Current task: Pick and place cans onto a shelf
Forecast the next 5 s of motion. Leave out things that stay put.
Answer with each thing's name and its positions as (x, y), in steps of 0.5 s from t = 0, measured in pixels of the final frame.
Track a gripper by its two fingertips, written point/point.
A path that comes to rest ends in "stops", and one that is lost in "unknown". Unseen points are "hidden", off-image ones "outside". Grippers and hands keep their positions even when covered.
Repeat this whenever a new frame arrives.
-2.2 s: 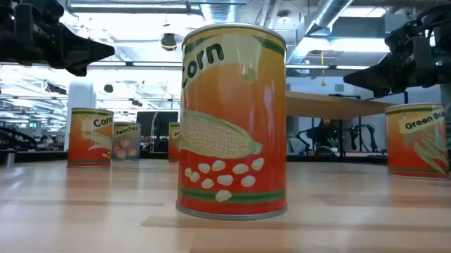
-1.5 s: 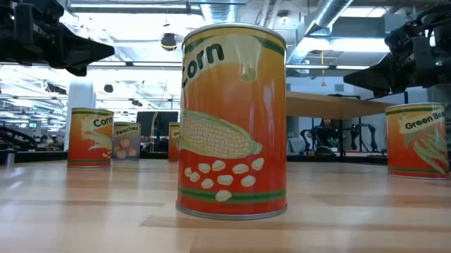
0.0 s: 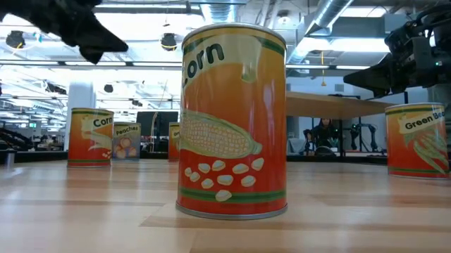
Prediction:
blue peaches can: (126, 142) (126, 142) (126, 142) (126, 142) (127, 142) (130, 140) (167, 72) (213, 43) hidden hidden hidden
robot's left gripper: (129, 55)/(129, 55) (133, 78)/(133, 78) (134, 96)/(134, 96) (129, 118)/(127, 119) (131, 129)/(128, 131) (131, 125)/(131, 125) (163, 51)/(163, 51) (208, 12)/(208, 12) (246, 45)/(246, 45) (246, 53)/(246, 53) (248, 55)/(248, 55)

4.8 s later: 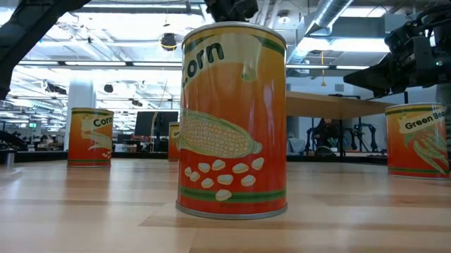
robot's left gripper: (248, 55)/(248, 55) (249, 54)/(249, 54) (248, 53)/(249, 52) (249, 36)/(249, 36) (260, 56)/(260, 56) (247, 25)/(247, 25) (195, 24)/(195, 24) (152, 39)/(152, 39) (152, 41)/(152, 41) stops
robot's right gripper: (344, 82)/(344, 82) (344, 82)/(344, 82) (344, 82)/(344, 82) (344, 82)/(344, 82) (344, 82)/(344, 82) (344, 82)/(344, 82) (344, 82)/(344, 82) (344, 81)/(344, 82) (353, 46)/(352, 47) (352, 46)/(351, 46) (386, 46)/(384, 47)

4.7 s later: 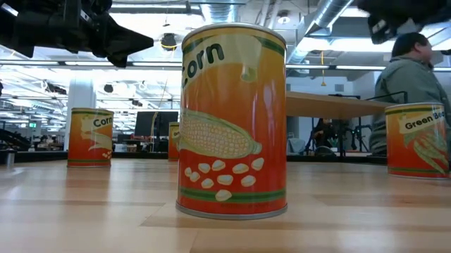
orange green beans can: (417, 141) (417, 141) (415, 141) (412, 141) (346, 94) (293, 63) (286, 80) (284, 84) stops
robot's right gripper: (361, 3)/(359, 5) (409, 59)/(401, 63) (429, 113)/(416, 109) (417, 106)/(416, 106) (339, 10)/(339, 10) (302, 47)/(302, 47) (291, 67)/(291, 67) (289, 68)/(287, 67) (286, 60)/(285, 59) (296, 40)/(296, 40) (300, 41)/(298, 42)

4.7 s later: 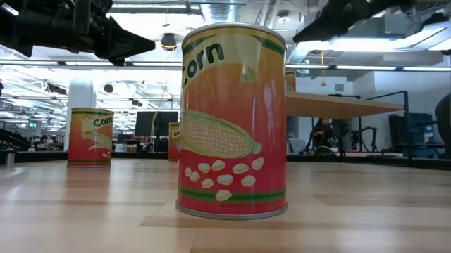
blue tomatoes can: hidden hidden hidden hidden hidden hidden hidden hidden hidden (327, 56) (322, 77)
robot's right gripper: (294, 37)/(294, 38) (291, 44)/(287, 46) (352, 60)/(346, 64) outside outside outside outside (396, 80)/(396, 80) (371, 32)/(371, 32) (339, 36)/(338, 36) (329, 61)/(329, 61)

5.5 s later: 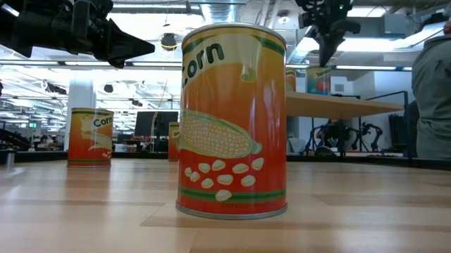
robot's left gripper: (154, 48)/(154, 48) (154, 48)/(154, 48) (154, 48)/(154, 48) (154, 48)/(154, 48) (154, 49)/(154, 49) (153, 53)/(153, 53) (153, 52)/(153, 52) (153, 53)/(153, 53) (153, 53)/(153, 53) (153, 55)/(153, 55) (152, 58)/(152, 58)
robot's right gripper: (323, 66)/(322, 66) (318, 65)/(318, 65) (313, 72)/(313, 72) (314, 73)/(313, 73) (314, 69)/(313, 68) (315, 37)/(315, 37) (309, 26)/(308, 26) (293, 5)/(293, 5) outside (274, 37)/(258, 40) (290, 39)/(266, 43)

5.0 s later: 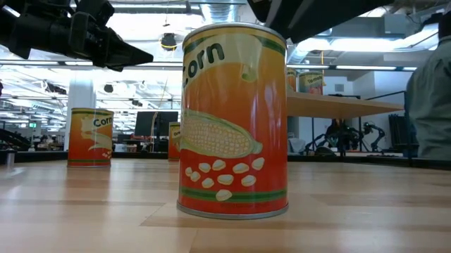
orange corn can: (234, 122) (235, 122) (245, 113) (283, 42) (305, 58) (327, 73) (345, 87) (341, 90) (337, 90) stops
robot's right gripper: (290, 39)/(266, 43) (287, 53)/(270, 54) (265, 39)/(265, 39) outside (340, 21)/(340, 22) (344, 51)/(344, 51) (336, 75)/(336, 75) (331, 77)/(331, 77) (328, 77)/(328, 77) (325, 76)/(327, 76) (324, 51)/(325, 51)

